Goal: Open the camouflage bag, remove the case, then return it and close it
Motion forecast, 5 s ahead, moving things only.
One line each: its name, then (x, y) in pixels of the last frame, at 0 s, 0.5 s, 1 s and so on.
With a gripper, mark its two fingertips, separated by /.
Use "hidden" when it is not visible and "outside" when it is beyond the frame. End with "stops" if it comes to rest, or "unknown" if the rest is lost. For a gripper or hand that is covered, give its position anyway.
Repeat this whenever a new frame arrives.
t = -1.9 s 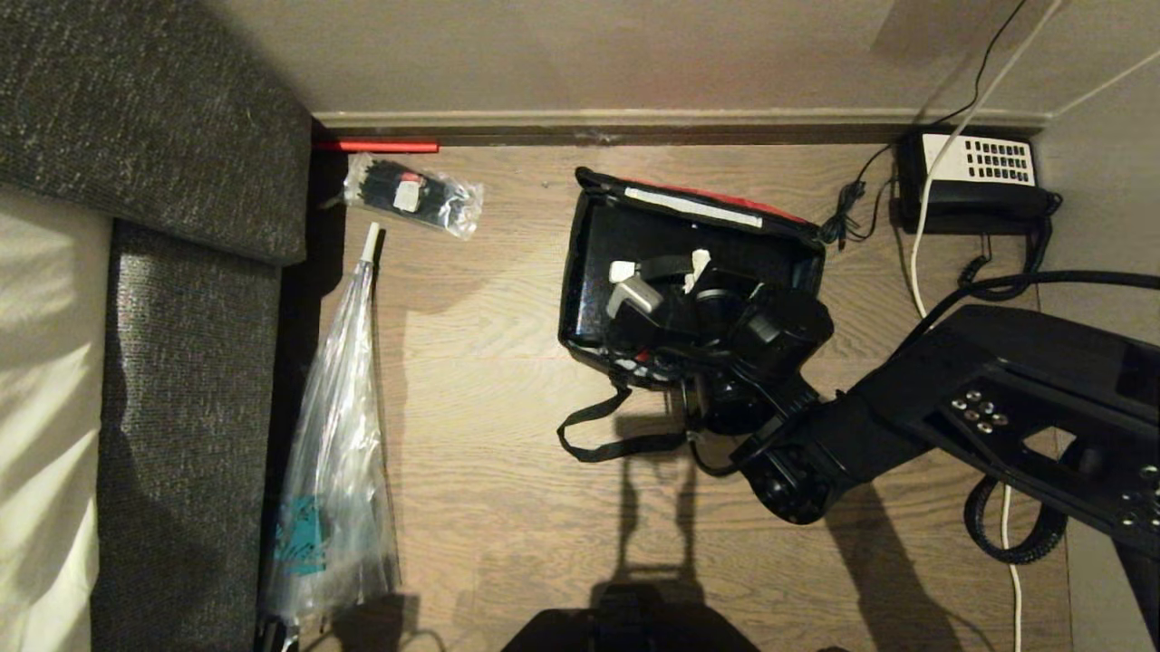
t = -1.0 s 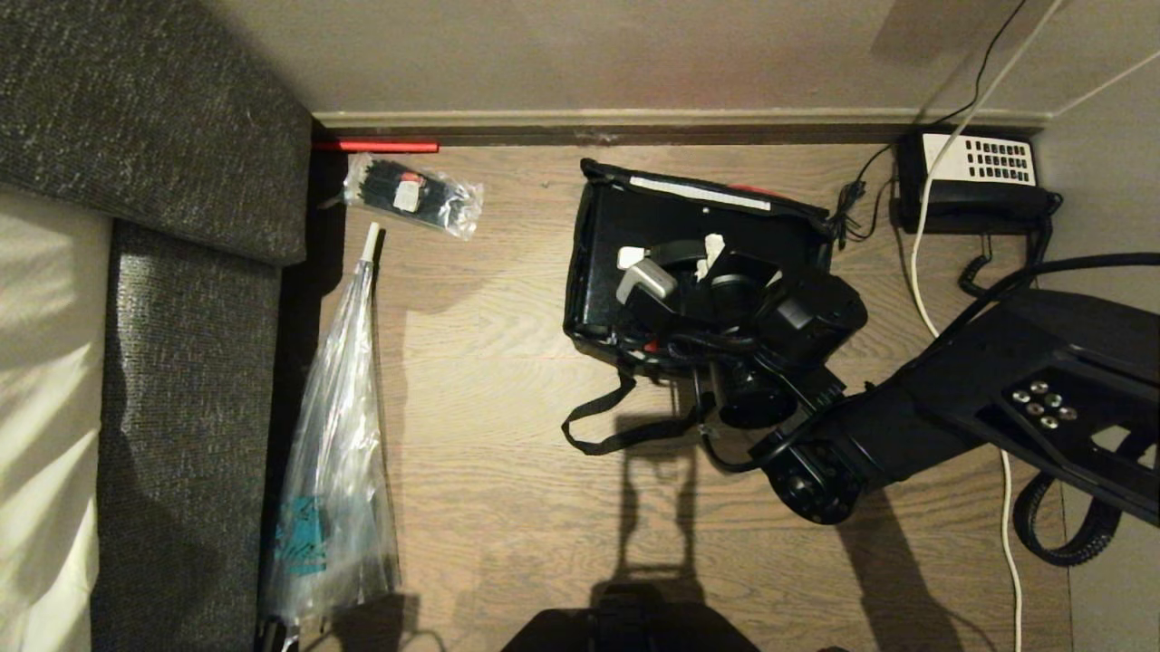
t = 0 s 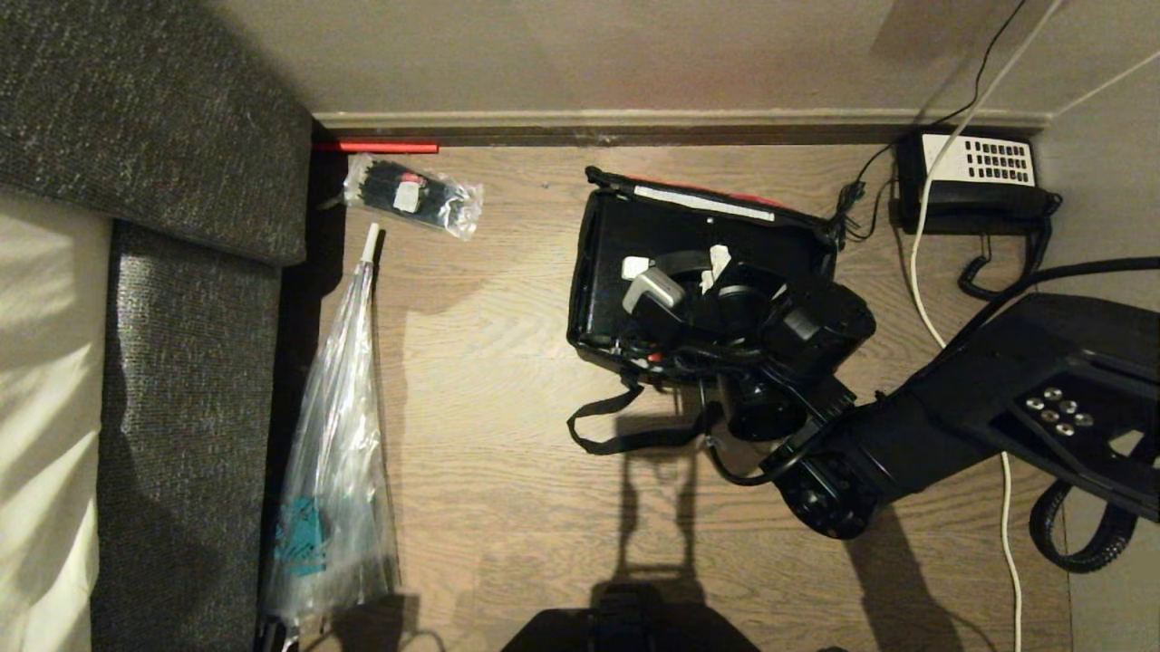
robot's left gripper: outside outside outside outside outside outside outside outside outside (131, 588)/(132, 589) (278, 414)/(280, 413)
robot's right gripper: (706, 228)/(709, 223) (697, 243)/(700, 238) (693, 249)/(696, 244) (693, 237)/(696, 233) (689, 226)/(693, 221) (689, 226)/(693, 221) (687, 225)/(691, 220) (686, 226)/(690, 221) (689, 225)/(693, 220) (693, 226)/(697, 221) (703, 226)/(707, 221)

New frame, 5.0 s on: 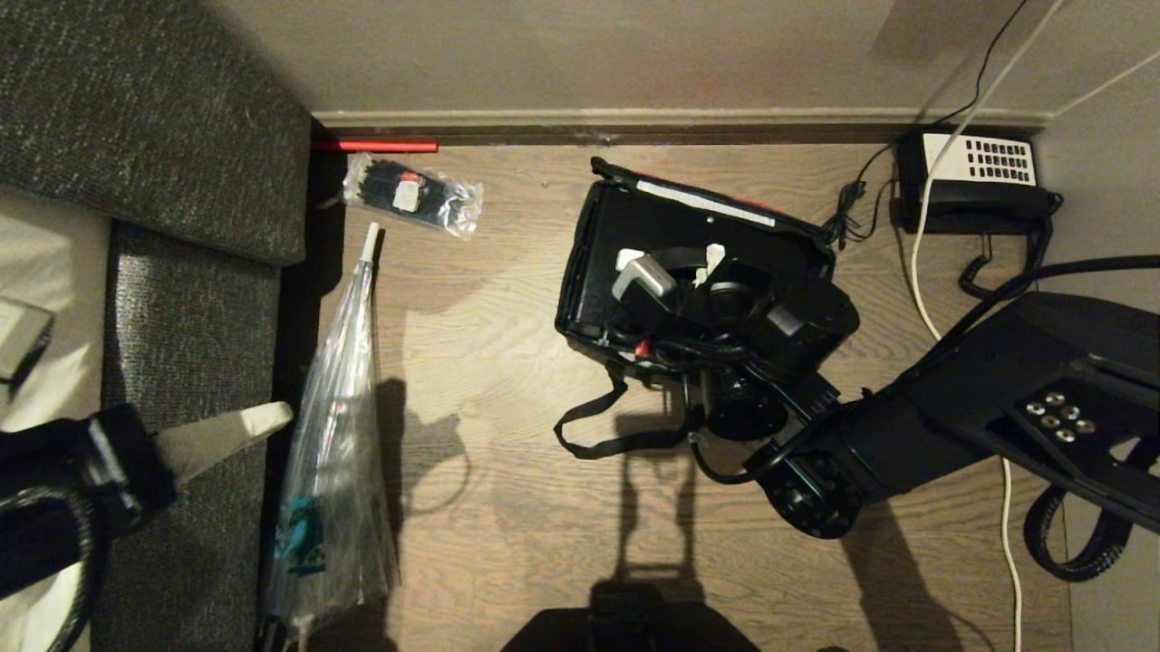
camouflage bag with black strap: (692, 284) (696, 283) (689, 286) (666, 294) stops
black case with handle: (694, 284) (698, 283) (690, 286) (668, 294) (662, 301) (661, 302) (660, 301) stops
robot's left gripper: (278, 414)/(280, 413) (368, 395)/(369, 393) (413, 379)/(414, 377) (427, 376)/(427, 373) (452, 367)/(452, 365) (484, 395)/(484, 393) (513, 397)/(513, 395) (508, 399)/(509, 397) (496, 369)/(496, 368) (522, 369)/(522, 367) (524, 360)/(524, 359)
robot's right gripper: (703, 226)/(707, 221) (708, 224)/(712, 220) (698, 228)/(702, 223) (670, 241)/(674, 236) (659, 253)/(663, 248) (666, 253)/(670, 248) (661, 251)/(666, 246) (664, 250)/(668, 246) (665, 246)/(669, 242) stops

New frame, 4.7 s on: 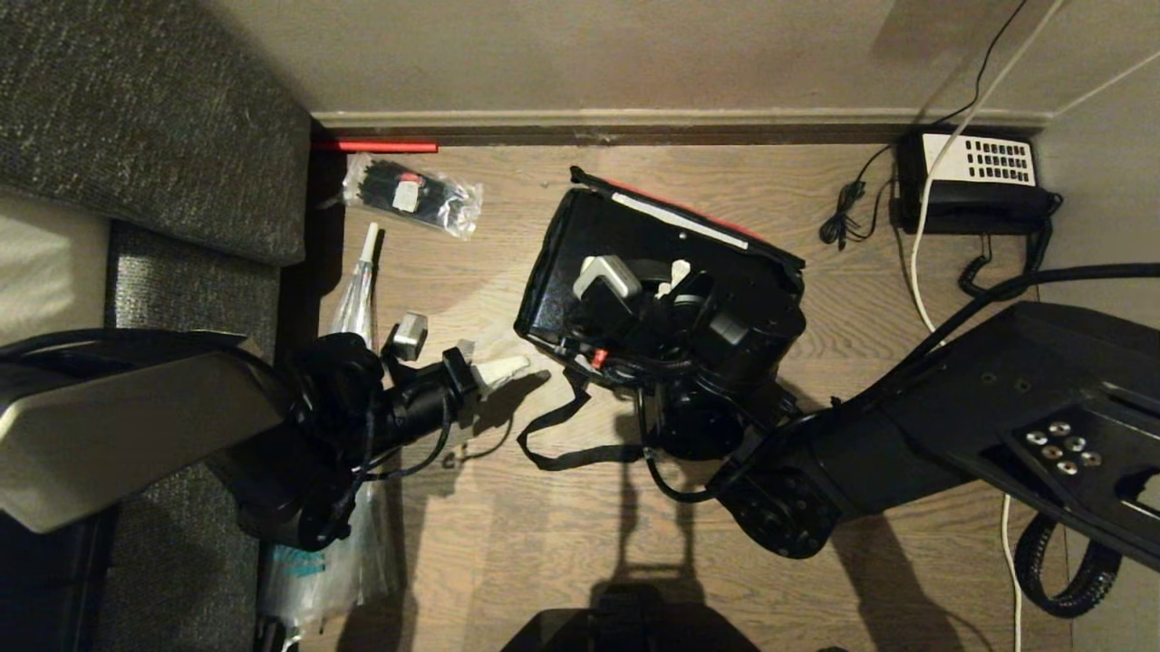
camouflage bag with black strap: (658, 295) (660, 296) (661, 297) (663, 298) (665, 300) (670, 293) (676, 282) (679, 277) (682, 275) stops
black case with handle: (660, 292) (662, 292) (665, 293) (665, 295) (668, 294) (675, 285) (685, 273) (690, 267) (697, 259) (707, 245) (713, 239)
robot's left gripper: (525, 366)/(525, 364) (523, 358)/(523, 357) (518, 333)/(518, 331) (522, 338)/(522, 337) (526, 345)/(527, 344) (529, 357)/(529, 356) (530, 364)/(531, 363) (512, 365)/(512, 364) (468, 346)/(469, 345) (433, 335)/(433, 333) (408, 339)/(408, 337)
robot's right gripper: (662, 244)/(667, 239) (665, 240)/(670, 236) (666, 245)/(671, 240) (665, 247)/(670, 242) (669, 248)/(674, 243) (680, 232)/(686, 227) (692, 214)/(698, 209) (695, 209)/(700, 204) (708, 189)/(714, 183) (722, 168)/(728, 162) (731, 157)/(738, 150)

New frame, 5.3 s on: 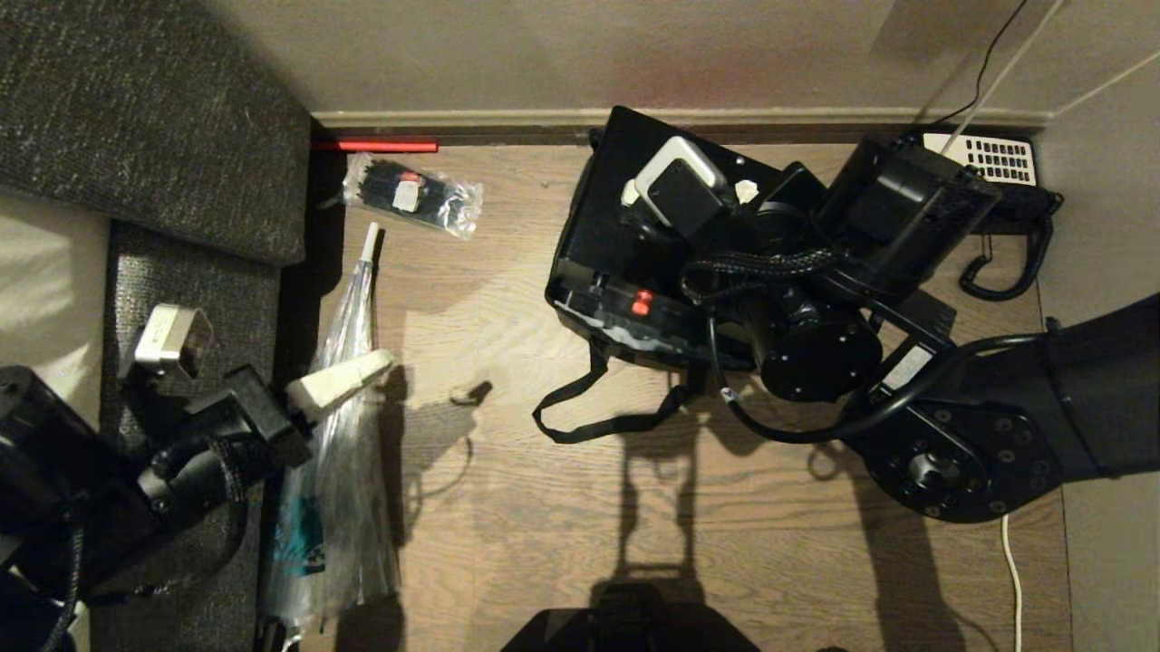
black case with handle: (714, 235) (712, 237) (712, 235) (711, 235) (709, 239) (712, 241) (718, 241) (719, 230) (721, 214) (758, 201) (797, 178)
robot's left gripper: (383, 367)/(384, 365) (321, 441)/(322, 440) (184, 568)/(184, 569) outside stops
robot's right gripper: (732, 155)/(739, 149) (729, 157)/(736, 151) (728, 154)/(735, 148) (726, 154)/(734, 147) (726, 157)/(733, 150) (720, 170)/(727, 163) (731, 156)/(738, 148) (744, 138)/(750, 130) (752, 117)/(760, 107) (794, 90)/(802, 79) (859, 70)/(867, 59)

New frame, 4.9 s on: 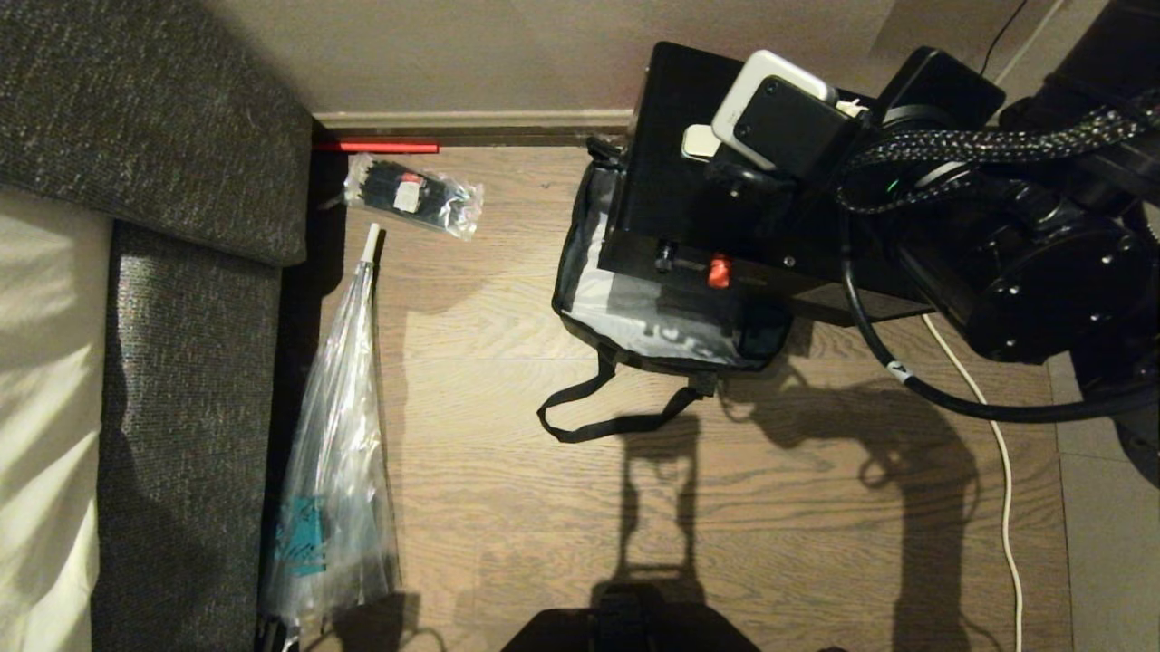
black case with handle: (785, 181) (831, 171) (867, 165) (903, 160) (929, 165) (956, 168) (982, 169) (1003, 173) (1017, 177) (1008, 194) (984, 217)
robot's right gripper: (842, 70)/(850, 59) (901, 60)/(910, 49) (957, 45)/(966, 34) (1000, 46)/(1010, 36) (1033, 64)/(1042, 54) (1066, 65)/(1075, 55) (1108, 68)/(1117, 59) (1144, 74)/(1153, 65) outside outside (1117, 136)/(1125, 129)

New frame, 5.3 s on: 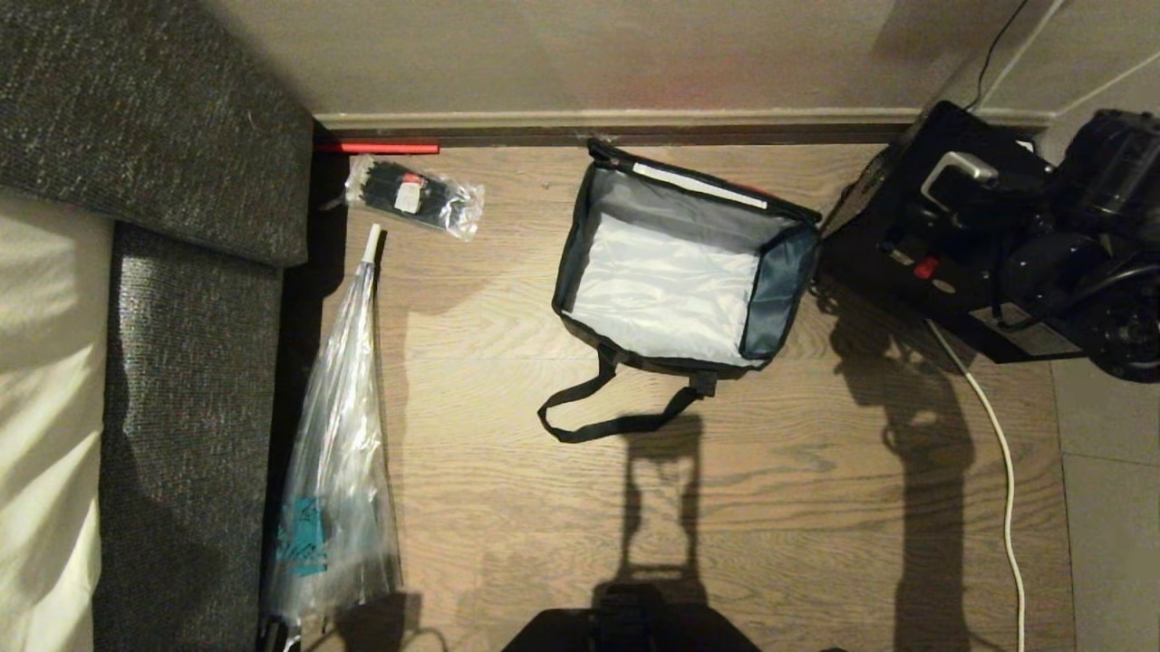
black case with handle: (971, 230) (943, 256) (930, 272) stops
robot's right gripper: (1092, 157)/(1098, 150) (1044, 191)/(1050, 186) (1015, 215)/(1020, 210) (996, 234)/(1000, 230) (984, 238)/(989, 233) (979, 244)/(982, 240) (975, 243)/(978, 240) (969, 251)/(973, 246) (949, 272)/(987, 226) (977, 250)/(1005, 218) (1027, 258)/(1030, 256)

